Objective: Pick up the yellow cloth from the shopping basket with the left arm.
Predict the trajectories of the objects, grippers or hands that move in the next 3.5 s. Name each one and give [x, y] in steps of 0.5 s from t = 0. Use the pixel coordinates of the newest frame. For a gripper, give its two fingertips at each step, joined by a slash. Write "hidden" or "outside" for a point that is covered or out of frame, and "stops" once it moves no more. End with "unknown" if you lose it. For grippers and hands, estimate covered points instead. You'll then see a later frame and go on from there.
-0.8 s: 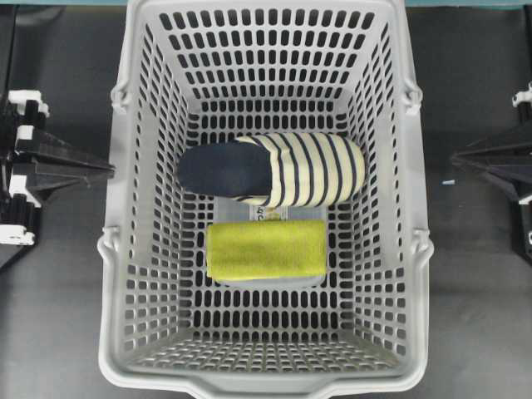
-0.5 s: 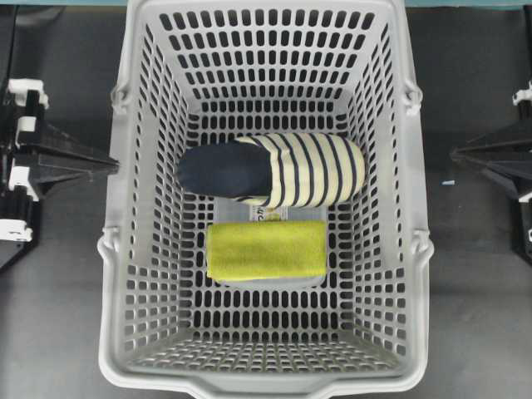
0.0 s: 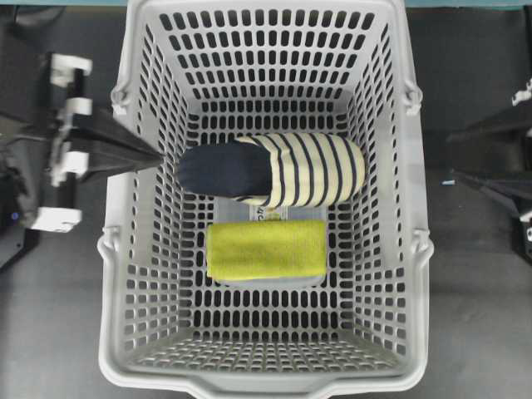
yellow cloth: [266, 250] [266, 250] [266, 250] [265, 249] [266, 241] [268, 228] [267, 211] [265, 199]
robot's left gripper: [183, 152]/[183, 159] [245, 170]/[243, 213] [300, 218]/[299, 281] [276, 228]/[277, 285] [277, 243]/[278, 266] [287, 237]/[288, 253] [288, 205]/[288, 225] [289, 194]/[290, 214]
robot's right gripper: [473, 182]/[470, 128] [477, 190]/[471, 118] [479, 189]/[473, 117] [479, 190]/[473, 117] [480, 191]/[474, 119] [483, 190]/[477, 118] [489, 186]/[483, 114] [488, 187]/[483, 115]

